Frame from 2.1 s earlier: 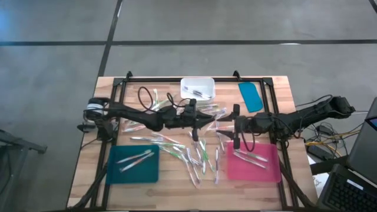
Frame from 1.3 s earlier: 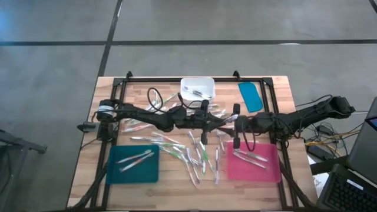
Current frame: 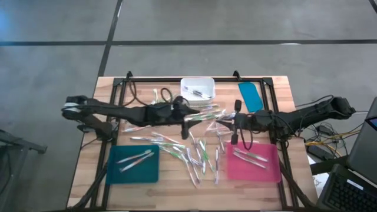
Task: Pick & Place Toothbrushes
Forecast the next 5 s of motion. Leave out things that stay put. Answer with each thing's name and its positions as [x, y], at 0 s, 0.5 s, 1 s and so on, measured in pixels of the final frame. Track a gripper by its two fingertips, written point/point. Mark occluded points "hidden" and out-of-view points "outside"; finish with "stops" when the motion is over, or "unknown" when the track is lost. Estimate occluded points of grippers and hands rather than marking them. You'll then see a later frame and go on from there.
wrapped purple toothbrush: [216, 120] [210, 105] [204, 89] [200, 81] [199, 84] [198, 87] [195, 89] stops
robot's left gripper: [199, 112]/[201, 120] [184, 112]/[186, 119] stops
robot's right gripper: [216, 119]/[216, 119] [216, 100]/[216, 99] [208, 87]/[209, 87] [206, 87]/[206, 86] [206, 90]/[206, 89] [204, 92]/[204, 92] [203, 95]/[203, 94] [203, 96]/[203, 93] [202, 96]/[203, 90] [195, 96]/[195, 90] [187, 97]/[187, 97]

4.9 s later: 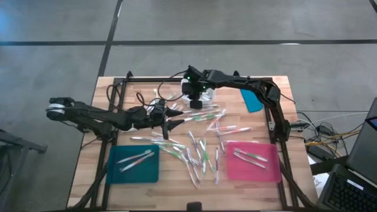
robot's left gripper: [183, 113]/[184, 120] [183, 113]/[184, 120] [183, 113]/[184, 120] [183, 112]/[184, 120] [183, 112]/[184, 120] [183, 112]/[184, 120] [183, 112]/[184, 119] [183, 110]/[184, 118] [182, 105]/[184, 113] [181, 105]/[184, 112] [178, 99]/[181, 107]
robot's right gripper: [188, 98]/[187, 96] [182, 94]/[182, 94] [184, 91]/[184, 91] [185, 85]/[185, 85] [185, 88]/[185, 87] [190, 86]/[190, 86] [196, 85]/[196, 85] [206, 85]/[206, 84] [204, 88]/[205, 85] [204, 91]/[205, 87] [204, 91]/[205, 88]

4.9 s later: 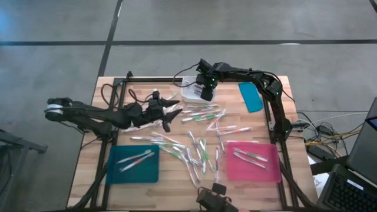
robot's left gripper: [179, 101]/[182, 108] [177, 99]/[180, 107] [179, 107]/[181, 114] [178, 110]/[181, 116] [177, 110]/[180, 117] [175, 106]/[179, 112] stops
robot's right gripper: [204, 92]/[205, 89] [206, 90]/[206, 90] [203, 86]/[203, 86] [215, 101]/[215, 101] [224, 120]/[224, 120] [221, 131]/[221, 131] [206, 141]/[206, 141] [206, 147]/[202, 147] stops

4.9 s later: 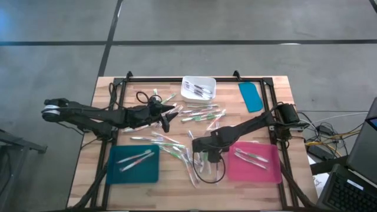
pink tray: [254, 162] [254, 164] [255, 167] [255, 168] stops
robot's right gripper: [206, 150]/[204, 150] [208, 155]/[204, 155] [207, 159]/[206, 159] [208, 161]/[206, 161] [208, 161]/[206, 161] [207, 161]/[207, 161] [207, 159]/[207, 159] [202, 153]/[201, 153] [217, 155]/[217, 155] [214, 159]/[213, 158] [217, 162]/[212, 160]

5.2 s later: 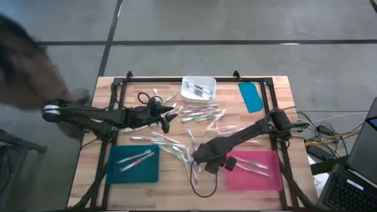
wrapped green toothbrush: [203, 158] [203, 158] [203, 158] [202, 159] [202, 159] [202, 159] [204, 161] [218, 156] [235, 162] [244, 168] [249, 170]
robot's right gripper: [218, 163]/[213, 160] [218, 162]/[217, 161] [219, 162]/[215, 161] [219, 162]/[216, 160] [218, 161]/[218, 161] [215, 161]/[215, 161] [213, 159]/[213, 159] [225, 157]/[225, 156] [243, 163]/[243, 162] [249, 169]/[248, 169] [253, 169]/[253, 168]

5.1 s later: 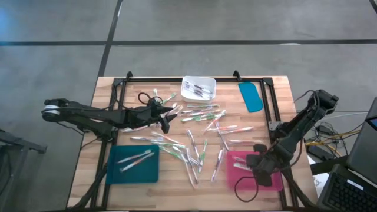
robot's right gripper: [255, 171]/[255, 171] [254, 178]/[254, 178] [255, 182]/[254, 176] [254, 181]/[253, 176] [230, 151]/[229, 151] [231, 130]/[231, 130] [237, 118]/[237, 118] stops

